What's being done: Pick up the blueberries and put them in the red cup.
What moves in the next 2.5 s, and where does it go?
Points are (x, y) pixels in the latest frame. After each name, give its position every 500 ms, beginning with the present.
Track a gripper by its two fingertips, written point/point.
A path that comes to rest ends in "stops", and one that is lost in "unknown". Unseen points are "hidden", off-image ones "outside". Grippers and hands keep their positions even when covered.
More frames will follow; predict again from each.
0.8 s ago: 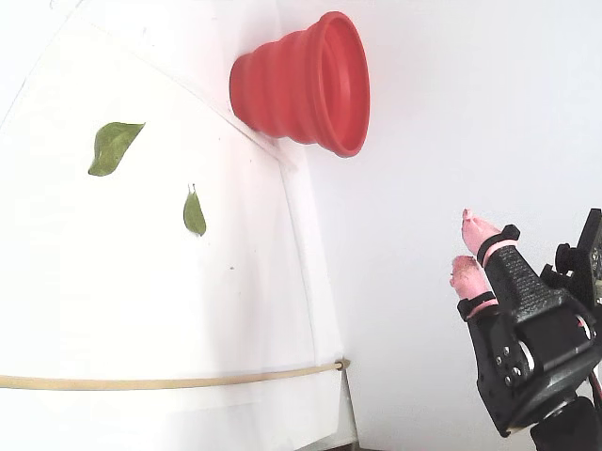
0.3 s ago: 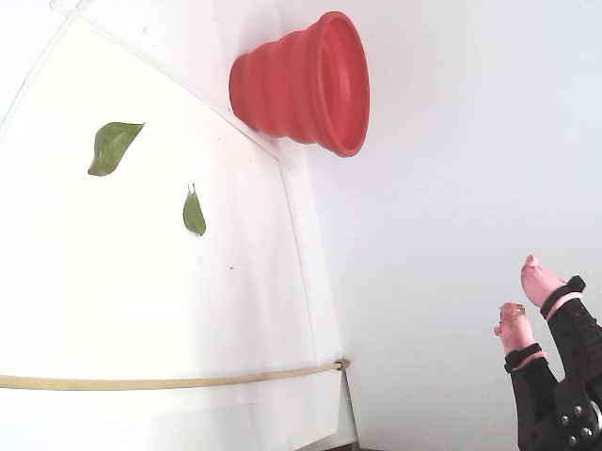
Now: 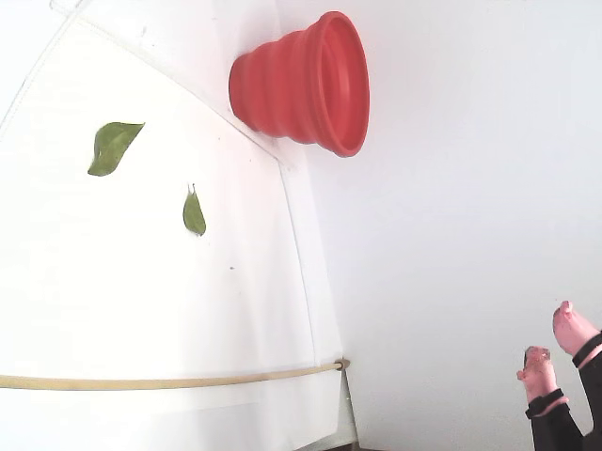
gripper with pink fingertips: (564, 305)/(534, 350) (599, 387)/(558, 427) outside outside outside outside

